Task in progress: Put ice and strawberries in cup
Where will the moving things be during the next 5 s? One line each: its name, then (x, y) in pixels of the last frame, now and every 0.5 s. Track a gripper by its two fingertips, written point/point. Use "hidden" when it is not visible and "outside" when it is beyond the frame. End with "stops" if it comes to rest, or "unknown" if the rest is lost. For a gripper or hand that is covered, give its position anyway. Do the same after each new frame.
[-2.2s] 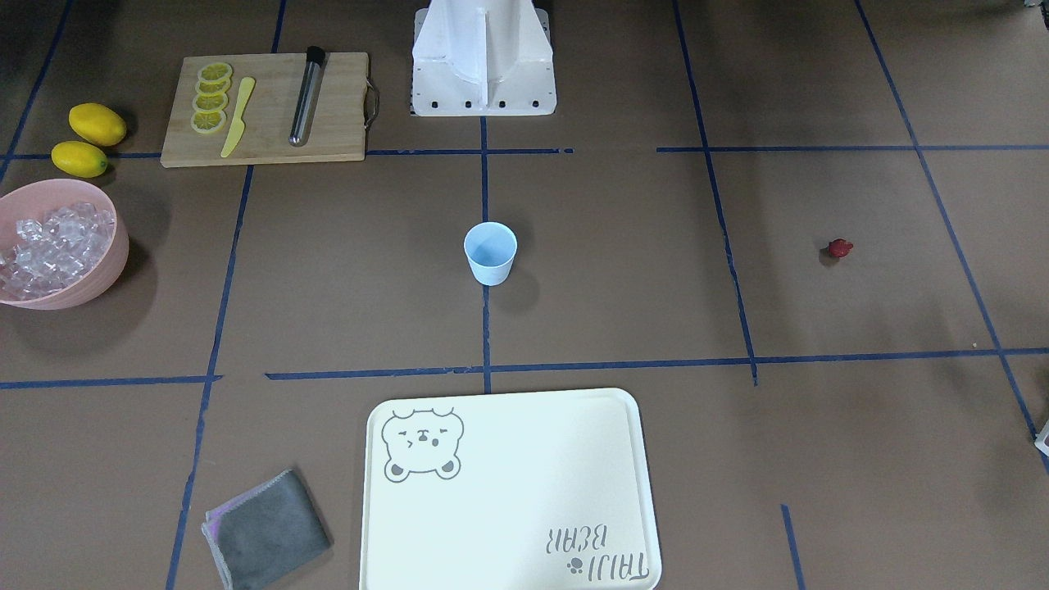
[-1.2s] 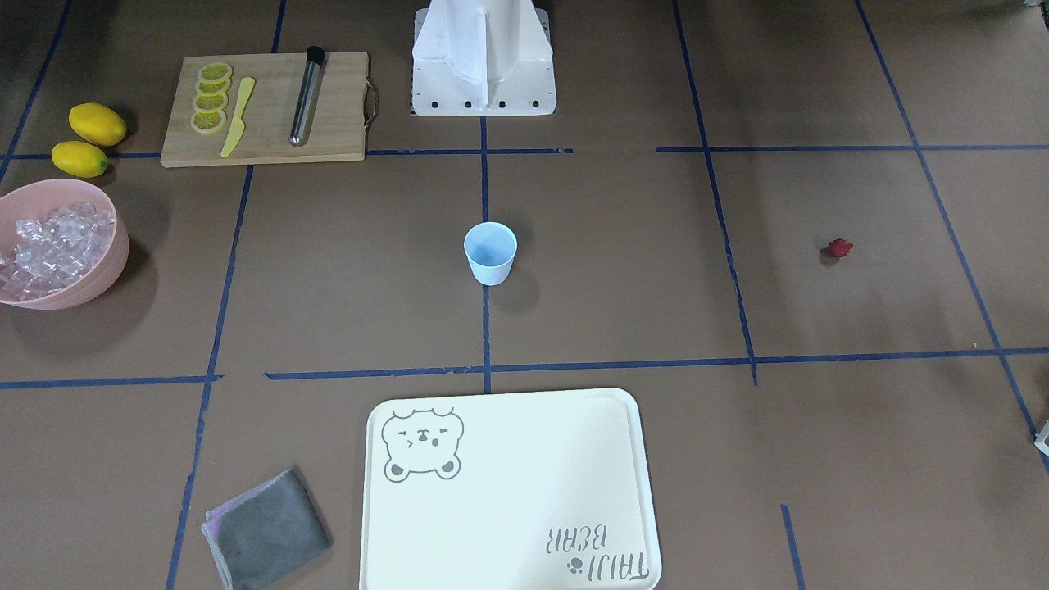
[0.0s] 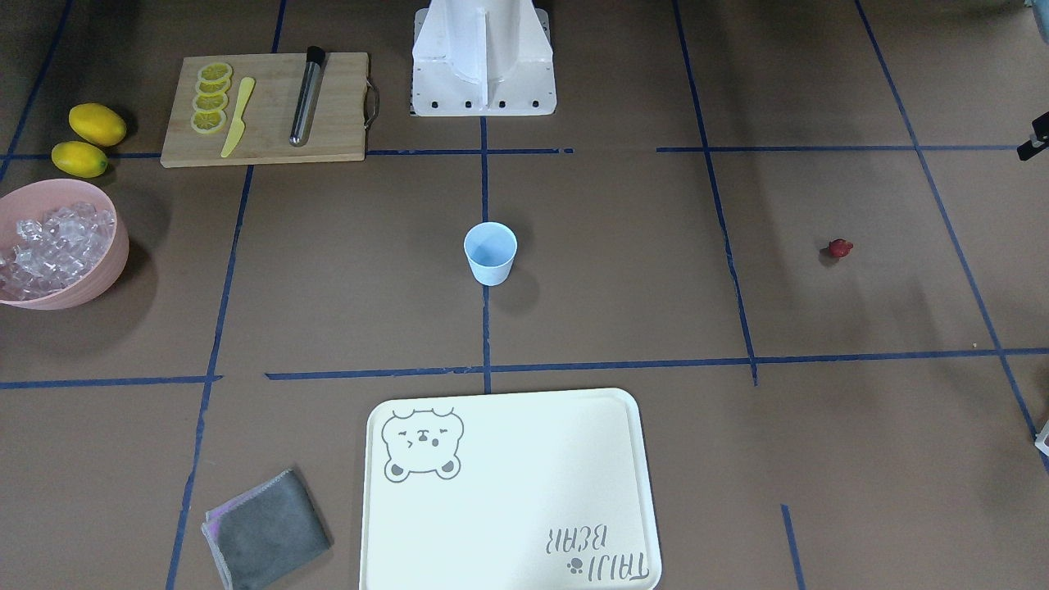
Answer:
robot's right gripper: outside outside (41, 210)/outside (53, 212)/outside (51, 216)/outside (52, 218)/(2, 226) (52, 221)/(6, 229) (55, 223)/(11, 231) (48, 226)/(22, 230) (43, 227)/(27, 229) (39, 214)/(23, 217)

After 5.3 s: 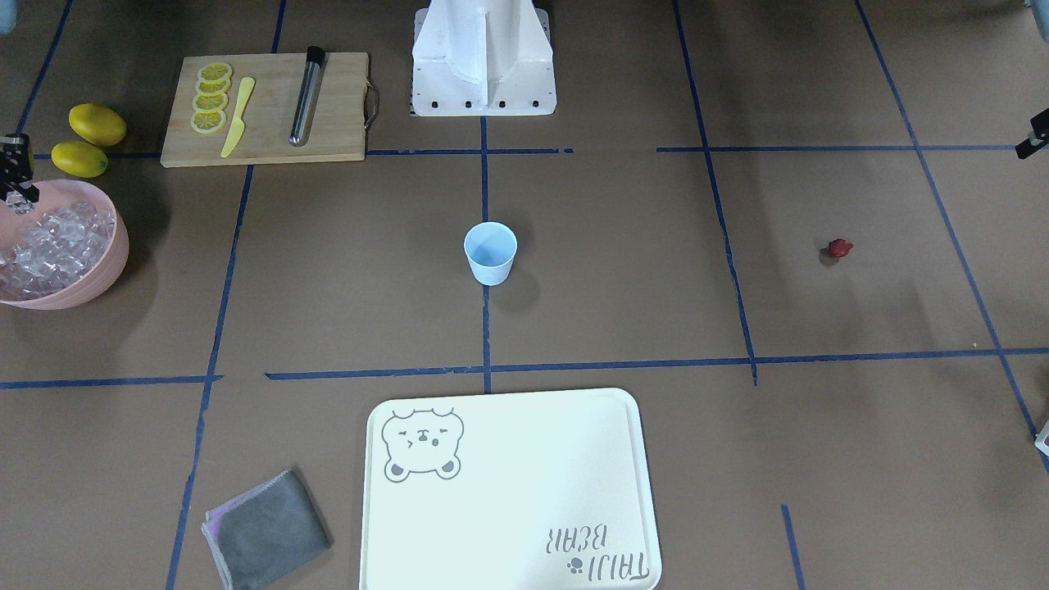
clear ice cube: (20, 202) (121, 209) (226, 215) (338, 215) (449, 215) (481, 222) (489, 240) (493, 259) stops
robot's right gripper: (37, 201)/(21, 205) (90, 204)/(75, 206) (266, 215)/(252, 215) (422, 212)/(408, 211) (482, 217)/(469, 216) (501, 225)/(487, 224) (510, 228)/(474, 223) (497, 223)/(450, 217) (349, 218)/(300, 212) (205, 211)/(153, 206) (112, 213)/(54, 211)

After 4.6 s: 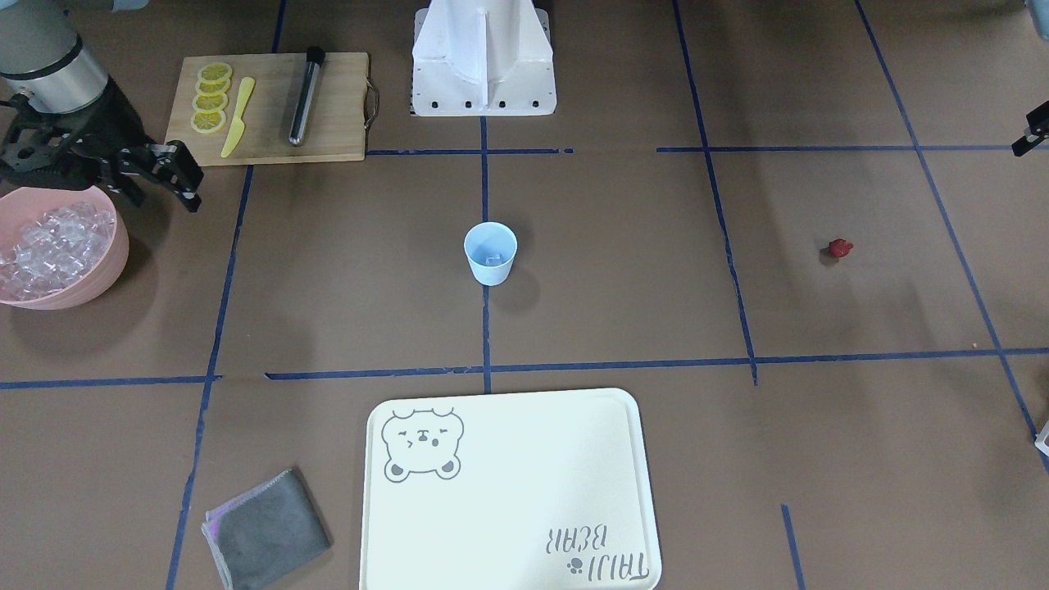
robot's right gripper: (190, 210)/(137, 206) (105, 215)/(46, 214) (91, 228)/(33, 231) (89, 232)/(34, 235) (90, 233)/(37, 236) (88, 236)/(35, 238) (93, 234)/(42, 236) (94, 234)/(49, 236) (95, 233)/(55, 235) (87, 234)/(65, 235) (86, 232)/(70, 233)

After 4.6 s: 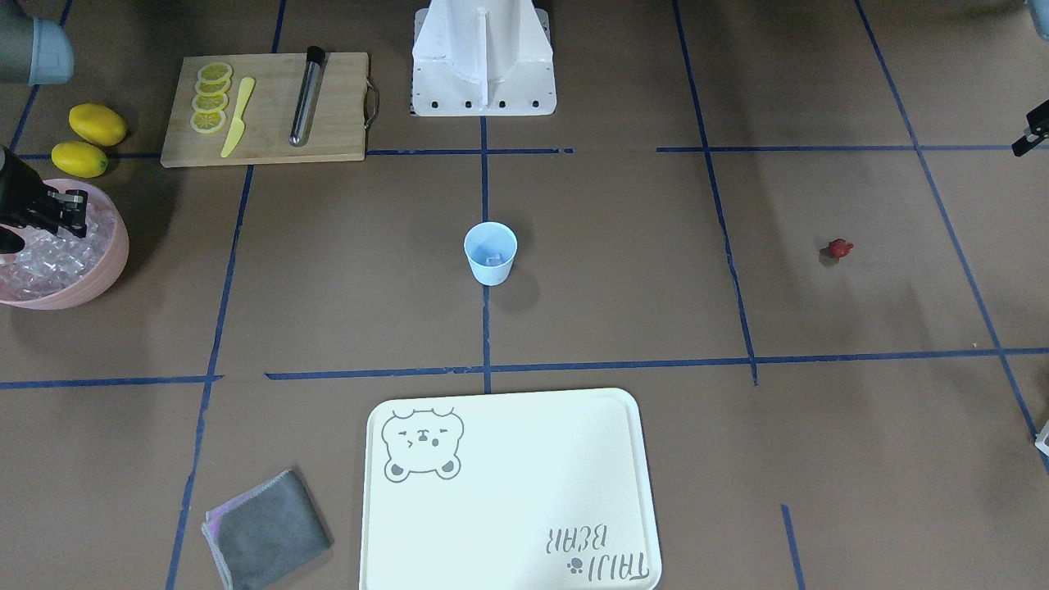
clear ice cube: (67, 234) (78, 221) (140, 212) (303, 212) (448, 214) (467, 220) (482, 226) (484, 237) (485, 248) (487, 257) (487, 257)
robot's right gripper: (85, 234)/(68, 235) (88, 230)/(72, 231) (125, 212)/(109, 212) (310, 199)/(297, 198) (465, 220)/(452, 217) (492, 226)/(479, 223) (498, 232)/(483, 230) (508, 234)/(471, 228) (440, 237)/(401, 229) (258, 246)/(216, 242) (96, 240)/(47, 242)

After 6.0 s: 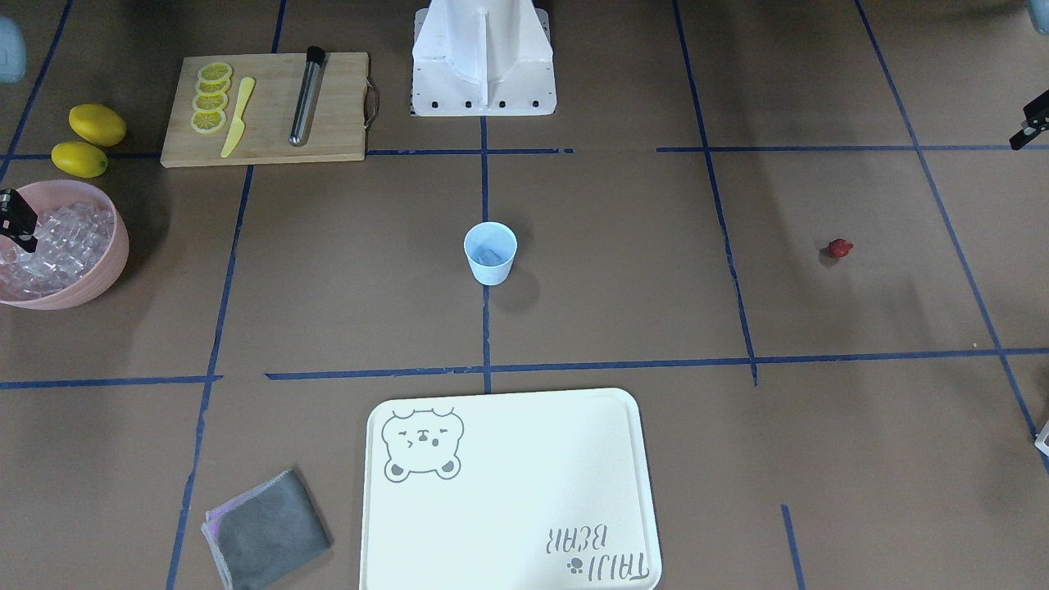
clear ice cube: (34, 262) (34, 262) (34, 262) (34, 262) (34, 262) (34, 262) (34, 262) (34, 262) (64, 257) (190, 236) (316, 215)
robot's right gripper: (34, 250)/outside (44, 249)/outside (61, 248)/(9, 254) (62, 249)/(11, 255) (60, 252)/(13, 257) (65, 262)/(18, 267) (63, 261)/(17, 267) (59, 262)/(23, 267) (52, 262)/(35, 264) (87, 232)/(69, 234) (295, 200)/(281, 201)

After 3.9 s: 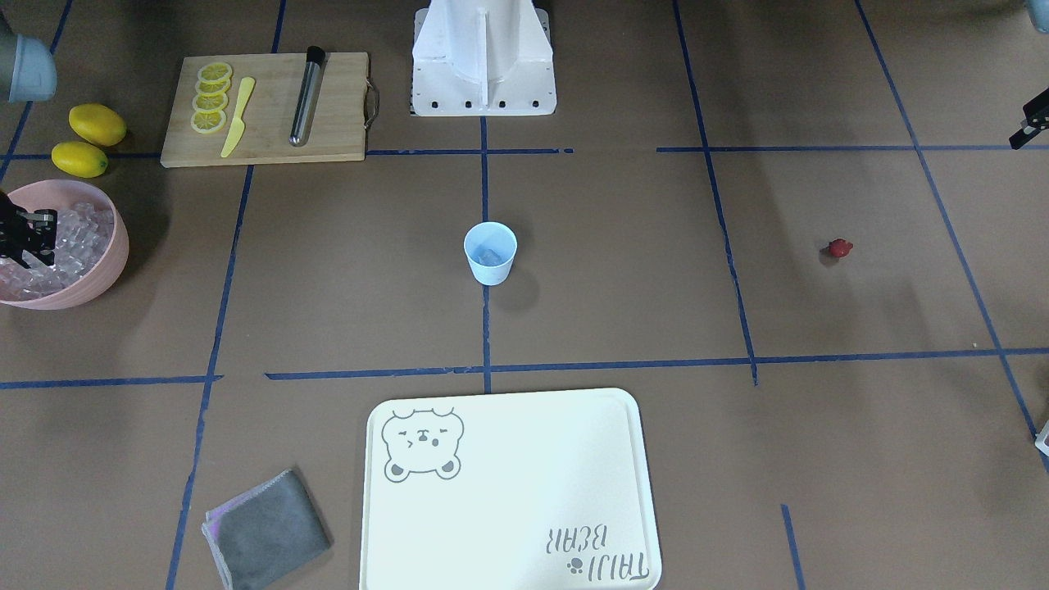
clear ice cube: (34, 262) (160, 241) (286, 220) (412, 199) (472, 222) (498, 240) (500, 254) stops
robot's left gripper: outside/(1014, 147) outside/(1010, 144) outside/(1007, 141) outside/(1004, 146) outside/(1003, 146) outside/(1002, 146) (1047, 163)/(998, 149) (1011, 187)/(958, 183) (894, 220)/(841, 223) (854, 229)/(801, 232) (854, 237)/(803, 241)
robot's right gripper: (51, 263)/(34, 266) (65, 241)/(47, 244) (241, 207)/(226, 208) (427, 204)/(413, 203) (506, 234)/(492, 232) (508, 244)/(495, 241) (516, 245)/(481, 239) (444, 219)/(387, 208) (280, 188)/(221, 184) (232, 190)/(170, 187) (230, 194)/(169, 191)

